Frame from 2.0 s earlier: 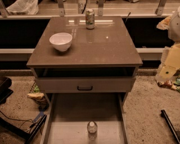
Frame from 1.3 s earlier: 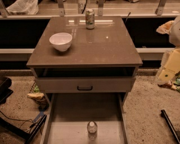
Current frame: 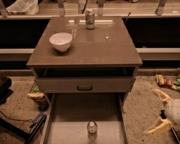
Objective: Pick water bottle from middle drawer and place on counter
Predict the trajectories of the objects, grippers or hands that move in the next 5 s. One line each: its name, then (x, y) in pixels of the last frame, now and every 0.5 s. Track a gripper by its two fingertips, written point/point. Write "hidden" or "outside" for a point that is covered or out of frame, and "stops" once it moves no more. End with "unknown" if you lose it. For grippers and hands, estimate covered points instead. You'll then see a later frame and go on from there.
clear plastic water bottle: (92, 130) (92, 130) (92, 130) (92, 130) (92, 130) (92, 130) (92, 130) (92, 131) (91, 131) (90, 132) (89, 128)
white gripper with yellow fingers: (152, 90)/(144, 132) (152, 91)/(145, 135) (144, 92)/(138, 134) (128, 97)/(125, 137) (114, 102)/(112, 141) (104, 107)/(104, 143) (96, 110)/(97, 143) (90, 115)/(92, 143) (86, 122)/(85, 139) (85, 124)/(85, 138) (84, 121)/(84, 133)

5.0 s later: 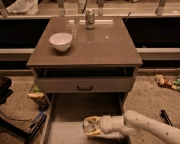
clear plastic water bottle: (89, 128) (95, 113) (105, 92) (111, 76) (114, 71) (119, 52) (122, 32) (117, 23) (115, 28) (109, 33) (107, 35)
white gripper with yellow fingers: (84, 121)/(84, 133) (91, 104)/(90, 116) (103, 82)/(99, 91) (112, 65)/(106, 74) (115, 60)/(108, 68) (120, 40)/(113, 48) (122, 19)/(116, 26) (117, 12)/(111, 18) (115, 17)/(110, 24) (108, 23)/(103, 29) (106, 25)/(100, 31)

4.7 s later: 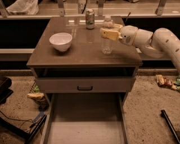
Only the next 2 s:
clear plastic water bottle: (107, 35) (107, 35) (108, 35) (98, 33) (67, 26)
white gripper with yellow fingers: (106, 25)/(100, 31) (106, 25)/(100, 31) (107, 25)/(100, 32) (108, 24)/(100, 34) (111, 24)/(99, 39)

